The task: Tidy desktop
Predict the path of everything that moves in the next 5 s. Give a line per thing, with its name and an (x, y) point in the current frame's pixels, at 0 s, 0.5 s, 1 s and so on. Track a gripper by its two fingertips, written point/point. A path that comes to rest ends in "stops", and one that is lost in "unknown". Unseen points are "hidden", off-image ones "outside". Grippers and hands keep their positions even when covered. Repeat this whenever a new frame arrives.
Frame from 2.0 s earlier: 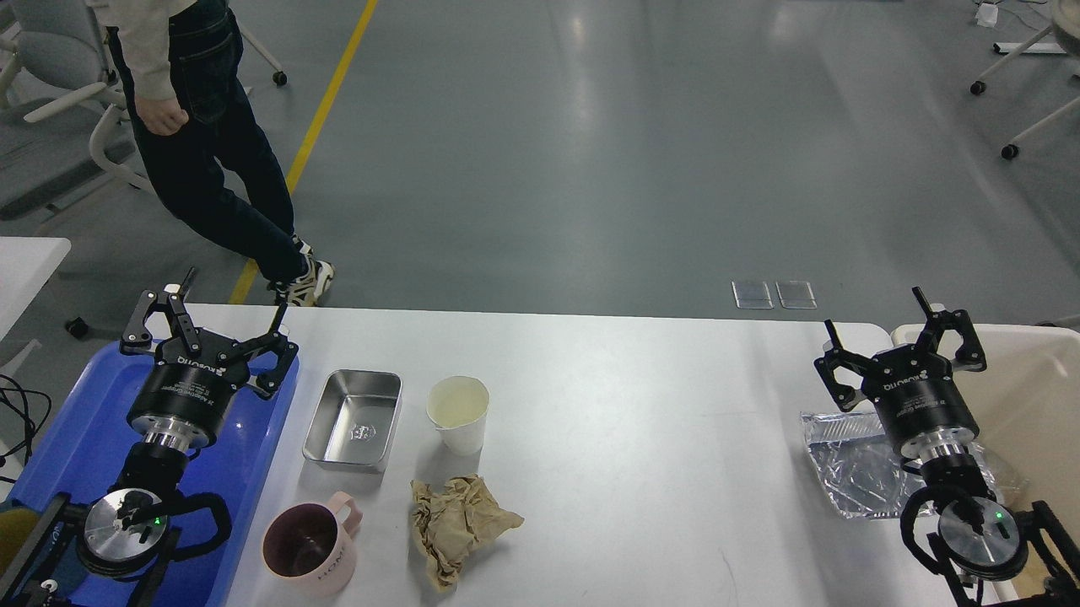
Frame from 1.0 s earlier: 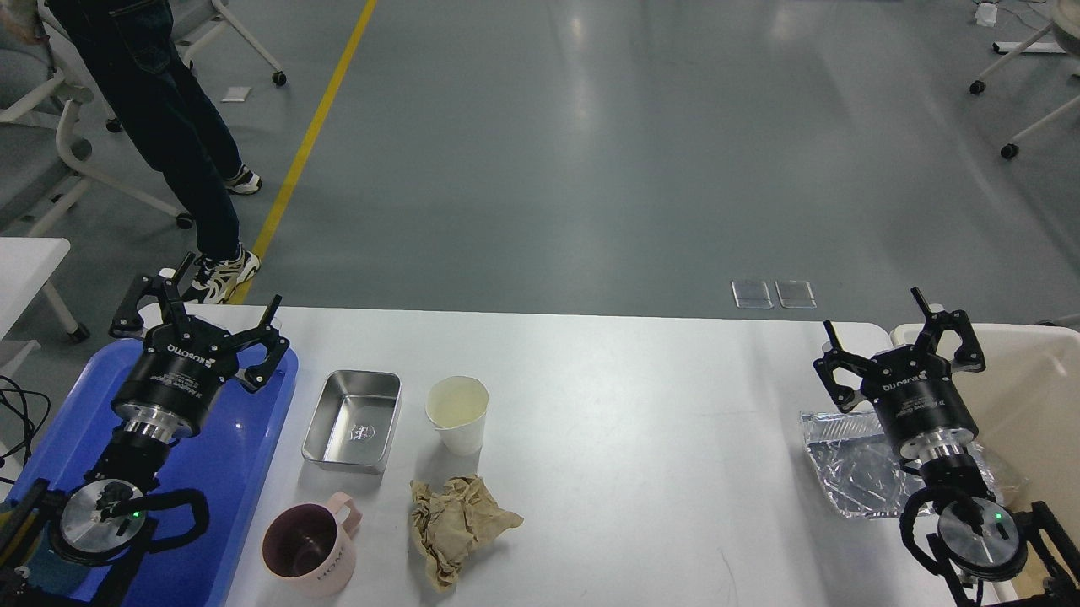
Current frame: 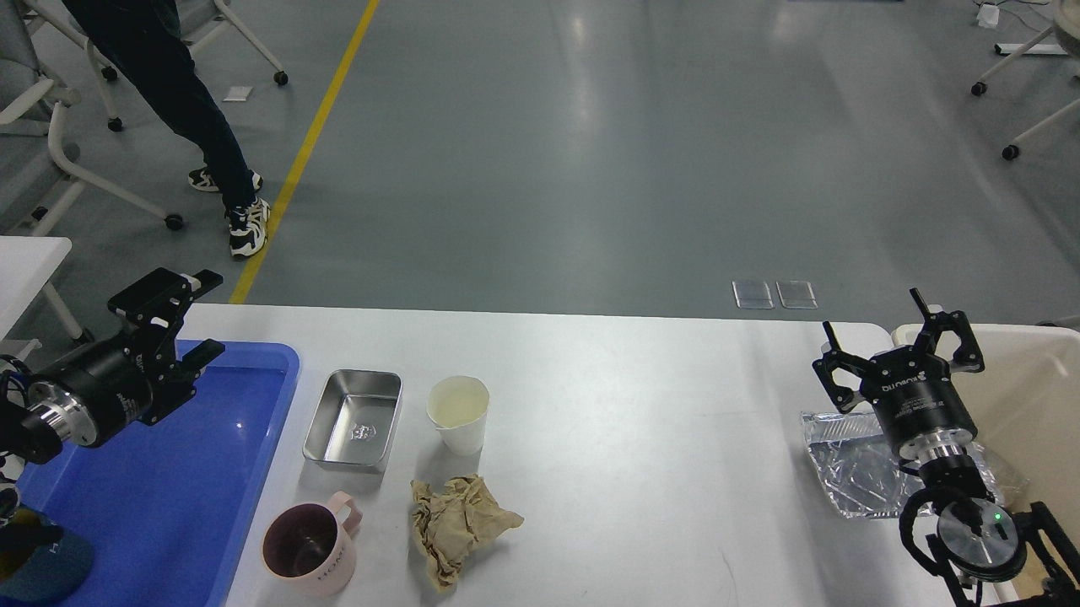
pink mug: (312, 546) (312, 546) (312, 546) (312, 546) (312, 546) (312, 546) (307, 545) (282, 540) (256, 535) (168, 497) (131, 514)
robot's left gripper: (220, 286)/(215, 347) (140, 300)/(107, 354) (87, 282)/(37, 331) (177, 440)/(116, 478) (204, 467)/(142, 498) (278, 506)/(219, 525) (312, 545)/(283, 549) (304, 560)/(302, 560) (270, 548)/(270, 548) (104, 474)/(104, 474) (91, 516)/(90, 516)

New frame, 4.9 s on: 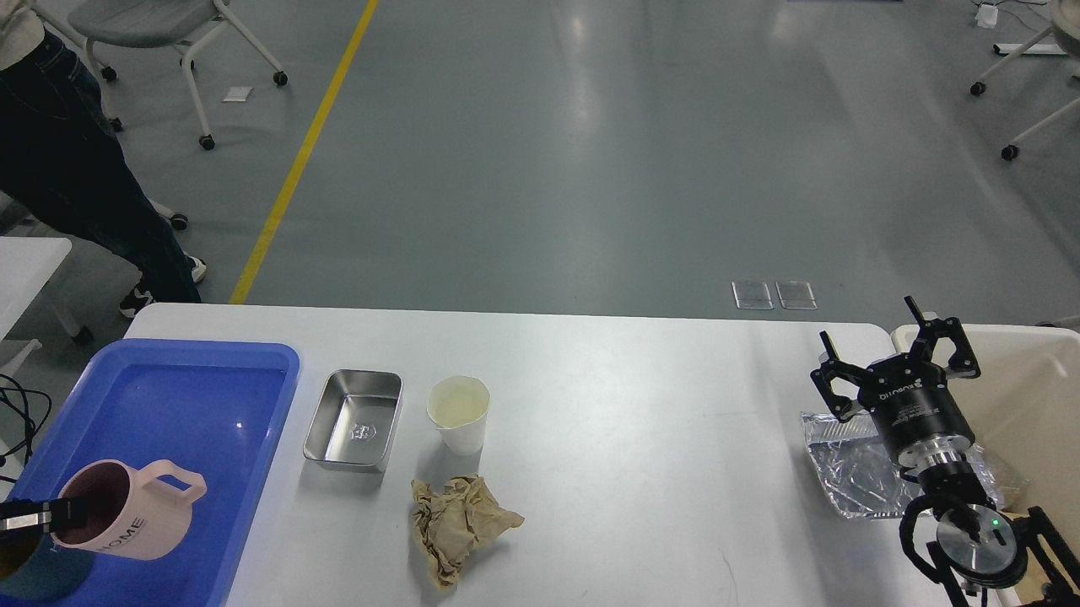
pink mug: (128, 509) (141, 530) stops
robot's left gripper: (83, 505)/(82, 505) (104, 526)/(88, 530) (130, 525)/(62, 543) (152, 405)/(96, 424) (228, 374)/(179, 383) (233, 359)/(190, 383) (219, 373)/(174, 400) (290, 398)/(240, 409) (321, 410)/(279, 417) (329, 430)/(302, 433) (315, 450)/(315, 450)

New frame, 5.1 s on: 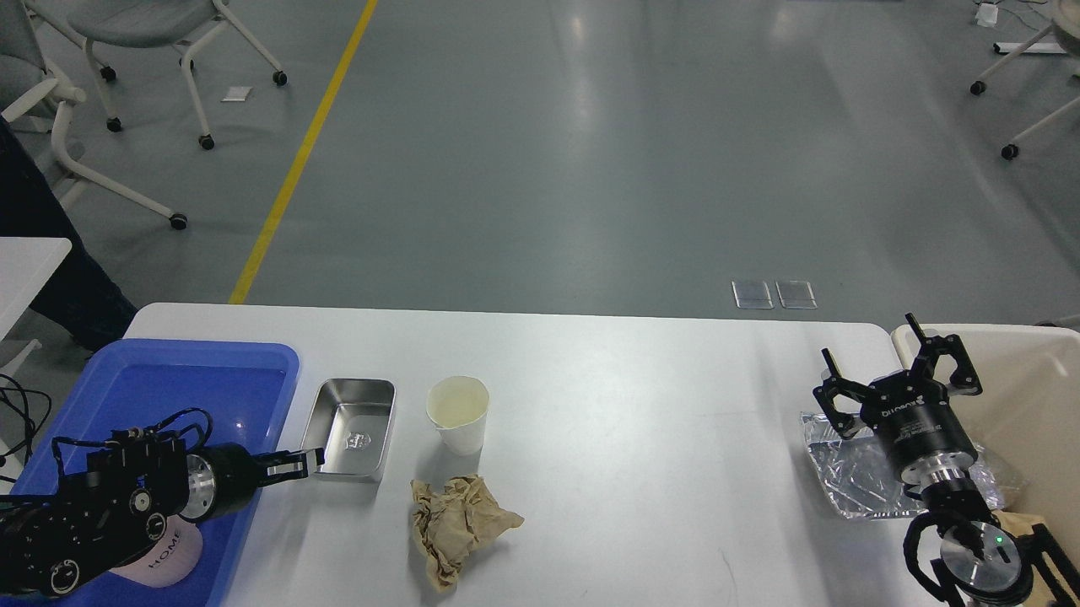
small steel tray: (349, 430) (346, 428) (243, 404) (136, 382) (120, 383) (144, 400) (167, 416) stops
robot's left gripper: (316, 453)/(316, 453) (305, 447)/(305, 447) (242, 423)/(242, 423) (81, 408)/(80, 408) (81, 416)/(78, 417) (122, 424)/(83, 439) (146, 370)/(97, 406) (113, 279)/(111, 337) (194, 264)/(219, 324) (168, 280)/(232, 327) (170, 288)/(229, 334)

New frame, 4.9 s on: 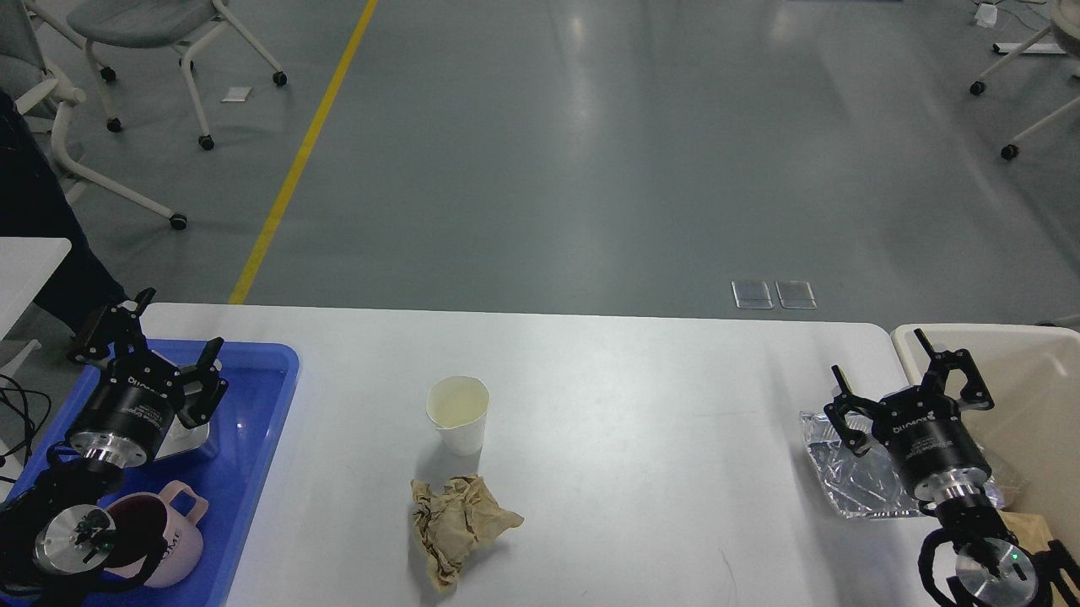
robot's left gripper: (163, 291)/(223, 337) (209, 310)/(272, 351) (204, 315)/(268, 355) (201, 309)/(265, 349) (143, 300)/(220, 331) (148, 307)/(226, 336) (147, 313)/(224, 342) (150, 318)/(226, 347) (160, 322)/(234, 352) stops
robot's right gripper: (913, 324)/(838, 358) (940, 315)/(866, 353) (972, 317)/(965, 379) (1011, 309)/(1023, 369) (958, 339)/(1030, 348) (1010, 430)/outside (1025, 491)/outside (1007, 516)/(1076, 469) outside outside (931, 374)/(982, 399)

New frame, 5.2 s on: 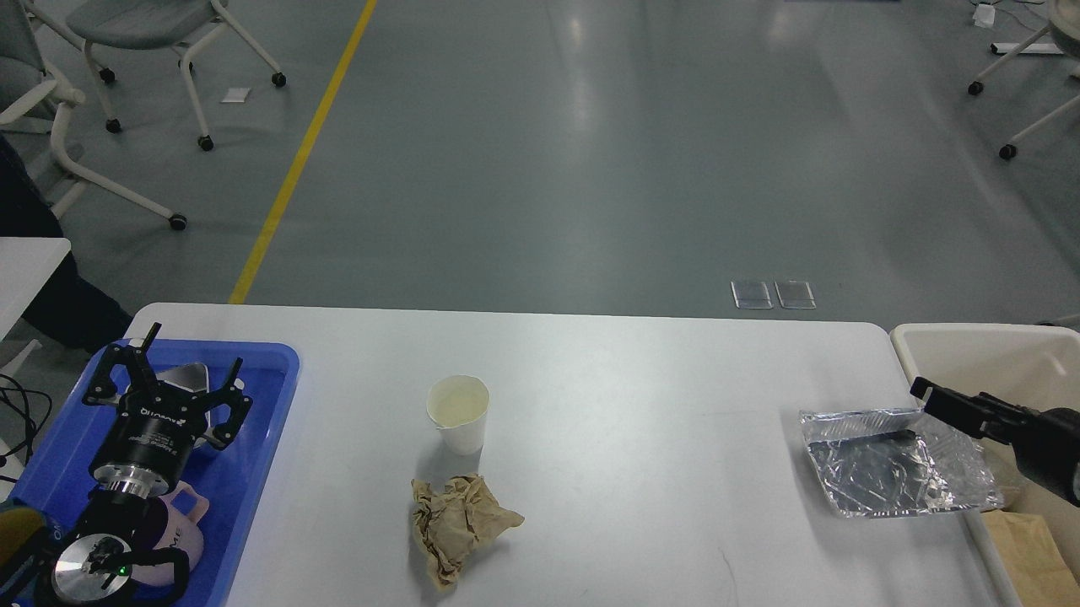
aluminium foil tray: (898, 462) (898, 462) (898, 462) (897, 464) (885, 464) (876, 436) (856, 349) (824, 342) (737, 374) (644, 379) (633, 367)
robot's left gripper: (167, 325)/(239, 357) (170, 327)/(242, 360) (168, 328)/(239, 361) (166, 334)/(237, 367) (165, 339)/(236, 372) (165, 338)/(236, 371) (158, 342)/(229, 375) (153, 344)/(224, 378) (151, 354)/(222, 387) (141, 351)/(210, 387) (124, 318)/(163, 374)
robot's right gripper: (910, 380)/(970, 392) (948, 428)/(1013, 400) (926, 447)/(991, 430) (928, 460)/(974, 446) (930, 463)/(935, 462) (920, 445)/(920, 445) (890, 366)/(890, 366) (876, 370)/(876, 370) (759, 376)/(759, 376) (685, 355)/(685, 355) (677, 348)/(677, 348)

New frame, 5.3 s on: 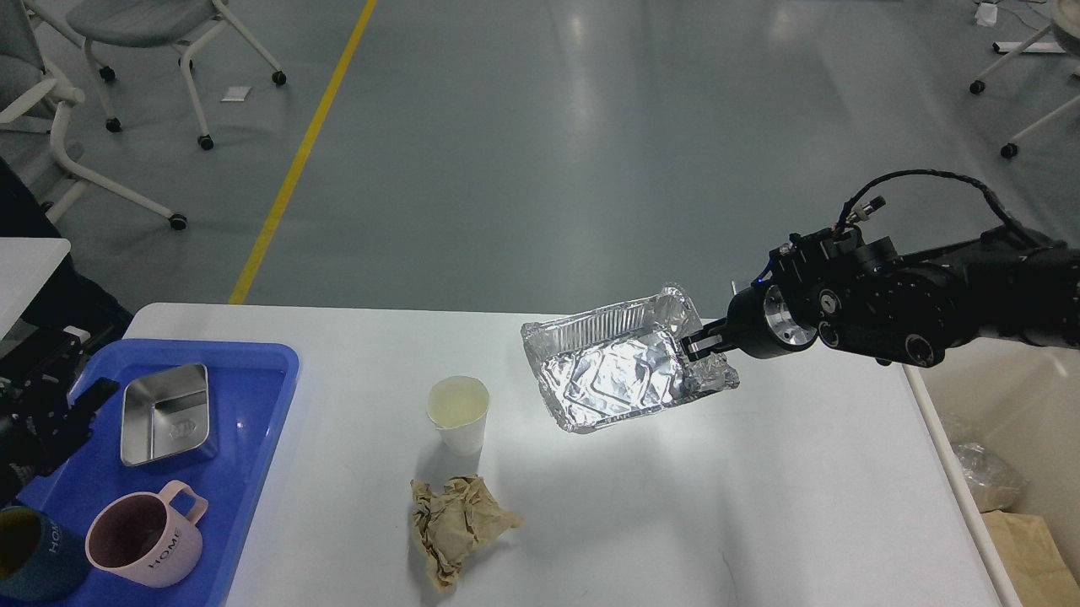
aluminium foil tray: (626, 361) (631, 361) (626, 362) (627, 364) (631, 366) (633, 365) (635, 364) (635, 362) (636, 360) (612, 374) (579, 400)
white paper cup: (459, 413) (459, 413) (459, 413) (459, 413) (459, 413) (459, 413) (457, 413) (437, 409) (417, 406) (376, 367) (331, 314)
robot's left gripper: (94, 318)/(95, 375) (150, 366)/(115, 405) (185, 422)/(137, 449) (226, 395)/(181, 413) (355, 384)/(312, 398) (412, 390)/(383, 404) (449, 391)/(424, 405) (454, 429)/(454, 429) (419, 414)/(419, 414) (337, 366)/(337, 366) (321, 285)/(321, 285)
robot's right gripper: (682, 346)/(682, 346) (685, 344)/(685, 344) (681, 344)/(681, 344) (686, 347)/(686, 347) (687, 348)/(687, 348) (686, 349)/(686, 349) (690, 346)/(690, 346) (693, 344)/(693, 344) (693, 343)/(693, 343) (659, 354)/(659, 354) (628, 386)/(628, 386)

